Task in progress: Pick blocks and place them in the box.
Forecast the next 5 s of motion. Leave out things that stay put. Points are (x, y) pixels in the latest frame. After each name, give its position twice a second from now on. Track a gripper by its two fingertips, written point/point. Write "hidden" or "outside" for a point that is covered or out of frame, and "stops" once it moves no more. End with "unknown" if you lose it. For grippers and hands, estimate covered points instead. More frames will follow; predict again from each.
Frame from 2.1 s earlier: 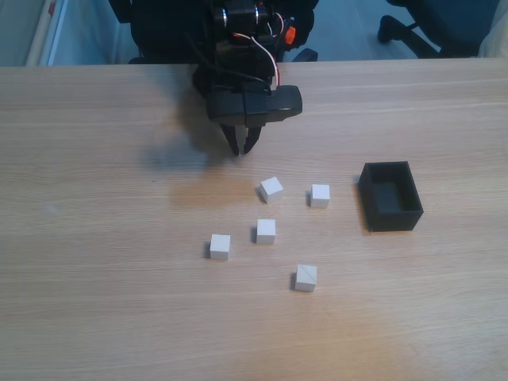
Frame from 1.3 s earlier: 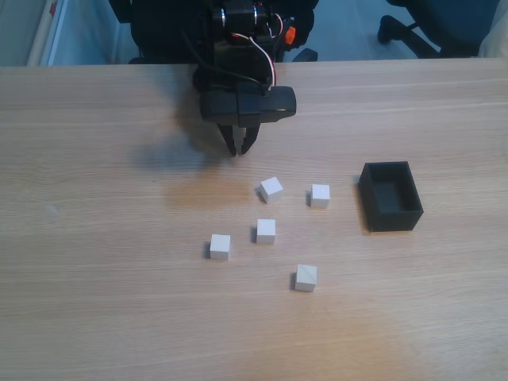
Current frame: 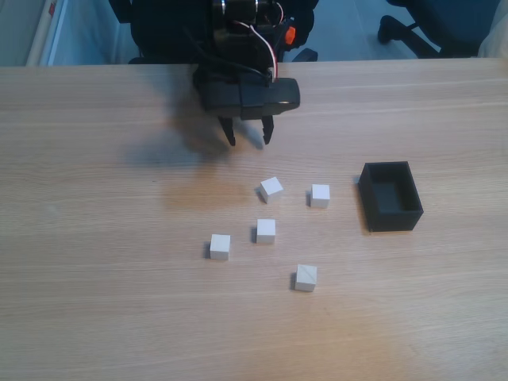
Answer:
white cube: (271, 190) (271, 190) (271, 190) (270, 190) (275, 192) (323, 192) (371, 191) (390, 191) stops
gripper: (237, 143)/(261, 141) (250, 165)/(282, 162) (256, 186)/(288, 182) (258, 196)/(281, 194) (272, 192)/(281, 191) (377, 169)/(385, 164) (383, 174)/(404, 161) (291, 171)/(309, 167) (306, 175)/(329, 174) (311, 182)/(337, 181) (314, 195)/(341, 194)

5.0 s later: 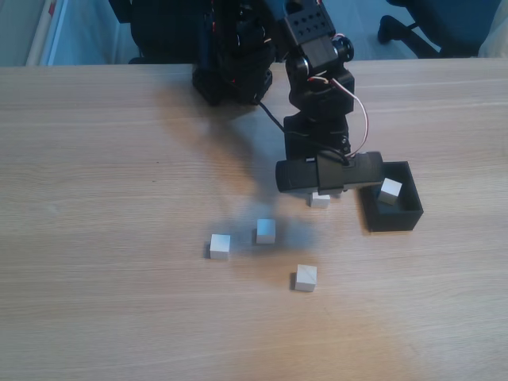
white cube: (390, 191) (390, 191) (390, 191) (388, 198) (386, 204) stops
white cube: (320, 196) (343, 181) (367, 165) (379, 174) (387, 186) stops
white cube: (266, 231) (266, 231) (266, 231) (266, 231) (266, 231) (266, 231) (266, 231) (266, 231) (266, 231) (309, 206) (351, 180)
gripper: (314, 195)/(341, 194) (311, 202)/(322, 201) (352, 180)/(361, 177) (421, 164)/(430, 158) (400, 189)/(423, 178) (294, 186)/(317, 181) (265, 204)/(293, 201) (255, 222)/(284, 222) (256, 234)/(284, 234) (257, 241)/(273, 241) (301, 221)/(311, 219)

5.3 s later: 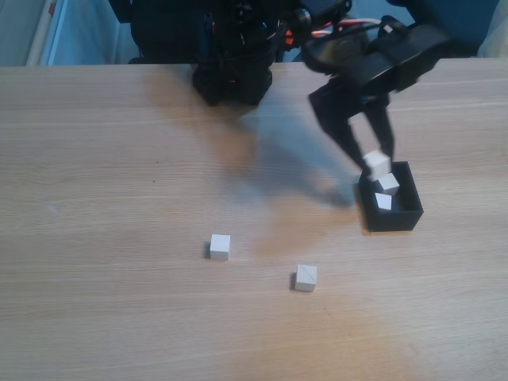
white cube: (377, 165) (391, 160) (387, 186) (387, 186) (387, 186) (387, 186) (387, 186) (387, 186) (387, 186) (387, 186) hidden
white cube: (220, 247) (220, 247) (220, 247) (220, 247) (220, 247) (220, 247) (219, 247) (245, 234) (357, 175) (397, 172) (400, 182)
gripper: (376, 176)/(384, 171) (395, 168)/(408, 159) (357, 182)/(373, 175) (250, 210)/(276, 210) (210, 227)/(236, 232) (210, 239)/(236, 244) (212, 251)/(225, 253) (230, 243)/(240, 243) (362, 177)/(371, 173) (396, 178)/(403, 173) (407, 188)/(420, 179)

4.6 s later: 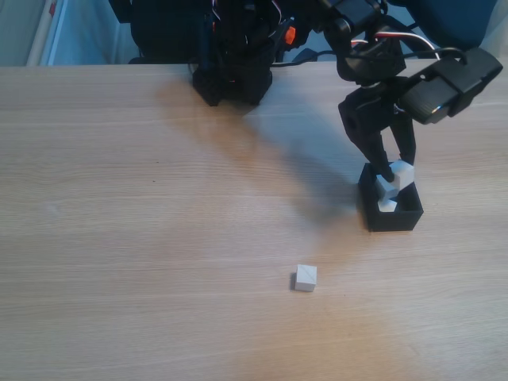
white cube: (401, 175) (400, 184) (399, 193) (398, 202) stops
white cube: (306, 278) (306, 278) (306, 278) (306, 278) (304, 278) (303, 278) (306, 278) (305, 278) hidden hidden (320, 238)
gripper: (398, 182)/(406, 176) (403, 188)/(417, 178) (320, 190)/(340, 186) (318, 216)/(347, 212) (313, 253)/(341, 247) (303, 280)/(332, 274) (292, 287)/(322, 282) (295, 288)/(325, 283) (294, 295)/(318, 292) (290, 292)/(303, 290) (322, 240)/(332, 237)

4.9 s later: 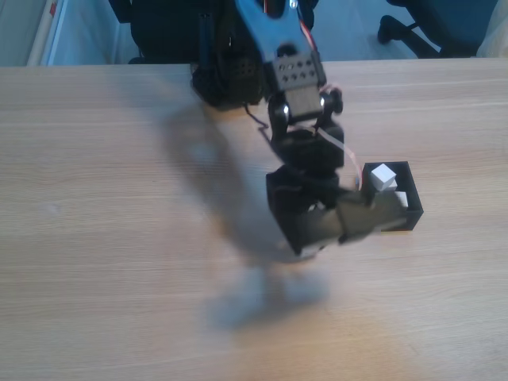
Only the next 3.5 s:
white cube: (312, 244) (353, 215) (393, 186) (408, 178) (404, 184) (401, 189) stops
gripper: (307, 255)/(317, 252) (381, 185)/(389, 180) (406, 181)/(415, 175) (403, 199)/(423, 188) (357, 161)/(359, 160) (287, 160)/(287, 160) (240, 153)/(241, 153) (237, 153)/(238, 153)

